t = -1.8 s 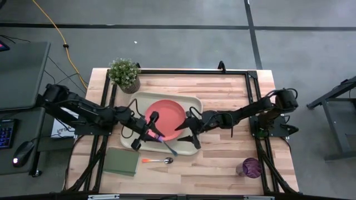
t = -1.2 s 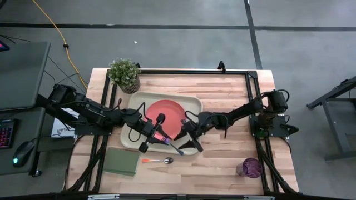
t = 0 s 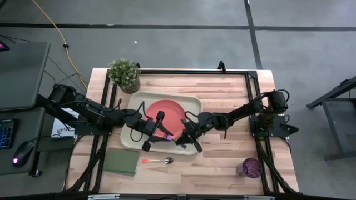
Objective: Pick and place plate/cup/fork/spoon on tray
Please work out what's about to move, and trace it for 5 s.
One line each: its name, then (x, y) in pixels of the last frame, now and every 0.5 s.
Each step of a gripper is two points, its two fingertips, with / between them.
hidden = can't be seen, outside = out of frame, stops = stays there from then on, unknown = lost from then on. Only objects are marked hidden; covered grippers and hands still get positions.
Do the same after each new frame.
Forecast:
blue-handled fork: (175, 142) (175, 140) (174, 130) (181, 118) (186, 107) (174, 111) (170, 114) (170, 114) (162, 111) (155, 108) (141, 109)
robot's left gripper: (173, 136)/(171, 140) (166, 126)/(163, 136) (151, 107)/(152, 116) (151, 104)/(152, 113) (163, 107)/(164, 116) (166, 106)/(167, 115) (166, 109)/(166, 118) (169, 107)/(170, 113) (169, 110)/(169, 110) (163, 105)/(163, 105) (142, 104)/(142, 104)
robot's right gripper: (176, 144)/(176, 144) (175, 142)/(175, 142) (175, 133)/(175, 133) (178, 117)/(178, 117) (186, 108)/(186, 108) (173, 113)/(173, 113) (168, 117)/(168, 117) (168, 117)/(168, 117) (168, 117)/(168, 117) (171, 117)/(171, 114) (180, 120)/(181, 115)

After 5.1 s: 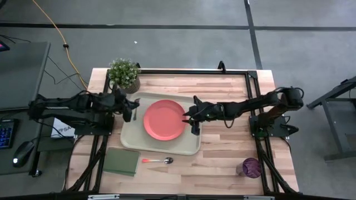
blue-handled fork: (136, 109) (140, 118) (139, 117) (137, 117) stops
robot's left gripper: (139, 105)/(139, 105) (144, 112)/(144, 112) (141, 111)/(141, 111) (142, 111)/(142, 111) (141, 111)/(141, 111) (140, 111)/(141, 112) (140, 106)/(142, 107) (137, 104)/(139, 105) (133, 106)/(134, 106) (132, 111)/(132, 111) (132, 114)/(132, 114)
robot's right gripper: (182, 121)/(183, 116) (189, 125)/(189, 120) stops

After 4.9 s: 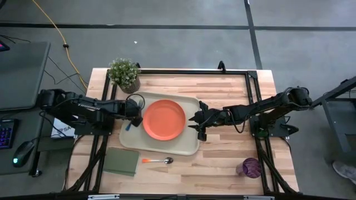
blue-handled fork: (134, 116) (137, 121) (137, 121) (139, 121) (142, 122) (143, 124) (143, 125) (142, 127) stops
beige tray: (160, 123) (164, 126) (164, 126) (165, 126) (166, 127) (167, 127) stops
coral plate: (164, 119) (166, 122) (166, 122) (168, 122) (169, 123) (169, 124) stops
robot's left gripper: (132, 114)/(132, 114) (135, 117)/(135, 117) (134, 118)/(134, 118) (137, 121)/(137, 121) (140, 123)/(140, 123) (140, 125)/(140, 125) (138, 131)/(138, 131) (136, 138)/(136, 138) (135, 144)/(135, 144) (140, 146)/(140, 146) (144, 148)/(144, 148)

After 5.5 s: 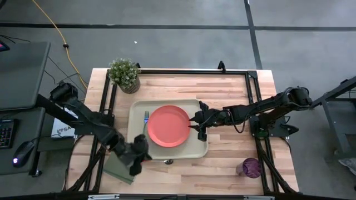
blue-handled fork: (145, 127) (145, 126) (145, 125) (148, 118) stops
orange-handled spoon: (157, 161) (157, 161) (157, 161) (157, 161) (157, 161) (157, 161) (157, 161) (157, 157) (154, 151) (142, 128) (140, 116)
beige tray: (167, 129) (168, 128) (168, 126) (170, 119) stops
coral plate: (169, 126) (169, 124) (170, 122) (172, 116) stops
robot's left gripper: (152, 159)/(152, 159) (156, 170)/(156, 170) (158, 158)/(158, 158) (160, 150)/(160, 150) (159, 159)/(158, 164) (162, 158)/(160, 166) (162, 156)/(161, 164) (160, 158)/(160, 158) (158, 153)/(158, 153) (146, 120)/(146, 120) (142, 113)/(142, 113)

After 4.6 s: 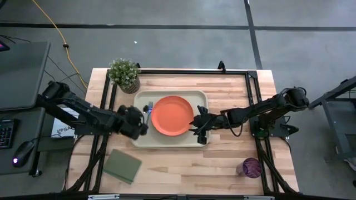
robot's left gripper: (142, 115)/(142, 116) (143, 111)/(143, 111) (142, 114)/(142, 114) (141, 114)/(142, 114) (140, 115)/(142, 115) (138, 115)/(141, 116) (145, 115)/(148, 117) (152, 116)/(154, 121) (155, 113)/(156, 117) (151, 120)/(150, 124) (150, 121)/(149, 125)
robot's right gripper: (189, 130)/(189, 124) (189, 130)/(189, 124) (189, 130)/(189, 124) (189, 130)/(189, 124) (189, 130)/(189, 124) (189, 130)/(189, 124) (189, 130)/(189, 124) (192, 130)/(192, 125) (197, 122)/(198, 117) (213, 116)/(214, 111) (222, 114)/(222, 110)

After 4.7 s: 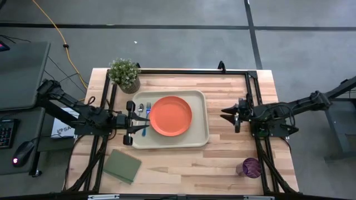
purple cup: (249, 168) (249, 168) (249, 168) (249, 168) (250, 168) (251, 168) (251, 168) (251, 168) (252, 166) (225, 152) (206, 117)
robot's right gripper: (220, 115)/(221, 111) (221, 113)/(221, 109) (217, 116)/(217, 111) (226, 140)/(226, 136) (249, 156)/(253, 152) (252, 160)/(255, 155) (251, 162)/(255, 157) (252, 162)/(253, 159) (252, 158)/(252, 158) (233, 153)/(233, 153) (208, 104)/(208, 104)

